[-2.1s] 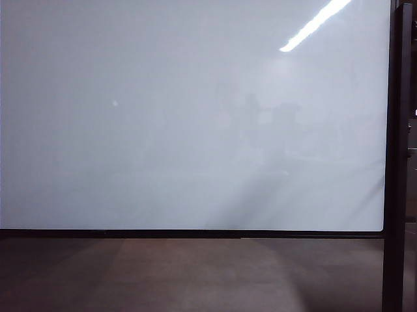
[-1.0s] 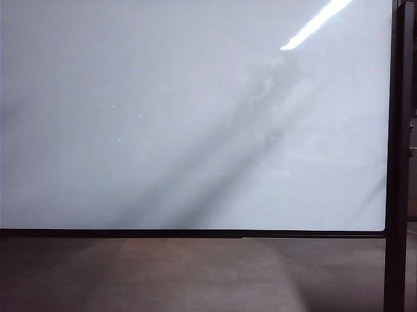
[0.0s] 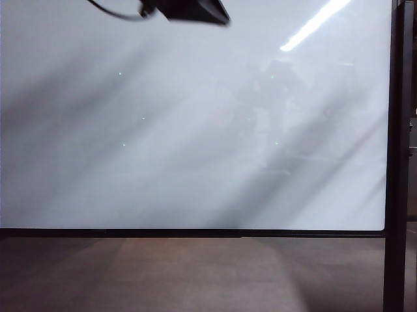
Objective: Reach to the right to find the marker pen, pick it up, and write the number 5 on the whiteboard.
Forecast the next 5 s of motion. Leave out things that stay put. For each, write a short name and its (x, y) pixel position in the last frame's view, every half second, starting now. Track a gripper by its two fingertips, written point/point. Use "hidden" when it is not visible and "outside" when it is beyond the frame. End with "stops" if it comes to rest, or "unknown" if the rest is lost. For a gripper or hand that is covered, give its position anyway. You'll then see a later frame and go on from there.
white marker pen: hidden hidden hidden hidden hidden hidden hidden (306, 24) (282, 42) (281, 58) (283, 57)
robot's left gripper: (226, 17)/(226, 17) (252, 65)/(252, 65) (251, 53)/(251, 53) (251, 56)/(251, 56) (251, 57)/(251, 57) (248, 44)/(248, 44) outside outside outside (181, 0)/(181, 0) outside
robot's right gripper: outside (402, 135)/outside (398, 145)/outside (397, 152)/outside (403, 152)/outside outside outside (307, 24)/(312, 26) (281, 40)/(286, 41) (282, 55)/(287, 55) (280, 58)/(285, 57)

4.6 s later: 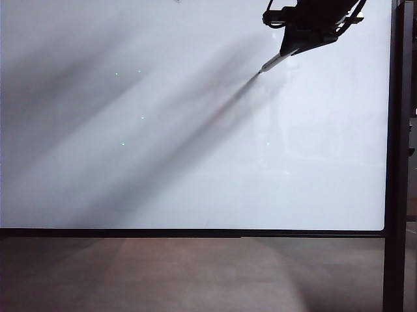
white marker pen: (281, 58) (284, 57) (287, 55) (295, 50) (295, 43) (277, 49) (277, 52) (279, 52) (280, 55) (276, 62) (274, 75)
robot's left gripper: outside outside (182, 0)/(182, 0) (182, 0)/(182, 0) (181, 2)/(181, 2) (181, 5)/(181, 5) (181, 6)/(181, 6) stops
robot's right gripper: (281, 55)/(286, 55) (280, 58)/(285, 57) (287, 56)/(292, 55) (298, 54)/(303, 54) (290, 32)/(295, 31) (278, 45)/(283, 45) (276, 48)/(281, 48) (282, 50)/(286, 50) (280, 55)/(284, 55) (277, 58)/(282, 58) (276, 68)/(280, 67)

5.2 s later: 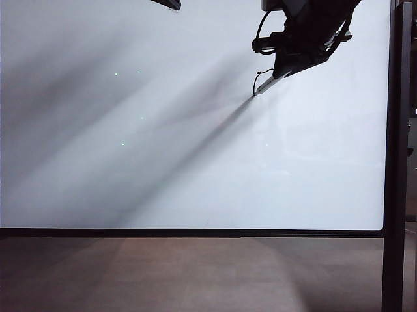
white marker pen: (274, 81) (276, 83) (293, 81) (300, 79) (301, 80) (302, 91) (301, 101) (299, 104) (291, 101) (282, 97) (280, 91)
robot's right gripper: (275, 77)/(280, 76) (277, 82)/(281, 81) (296, 77)/(301, 76) (303, 75)/(307, 74) (303, 76)/(308, 75) (302, 88)/(307, 87) (301, 99)/(306, 99) (300, 99)/(305, 99) (291, 94)/(296, 94) (284, 91)/(288, 91) (279, 90)/(284, 90)

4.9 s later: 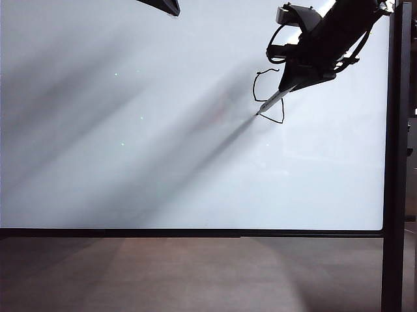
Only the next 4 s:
white marker pen: (278, 96) (293, 50) hidden hidden hidden hidden (406, 141) (409, 152) (415, 154)
robot's left gripper: (179, 16)/(179, 16) (175, 13)/(175, 13) outside outside outside outside outside outside outside
robot's right gripper: (279, 90)/(284, 90) (288, 73)/(292, 73) outside outside outside outside outside outside outside

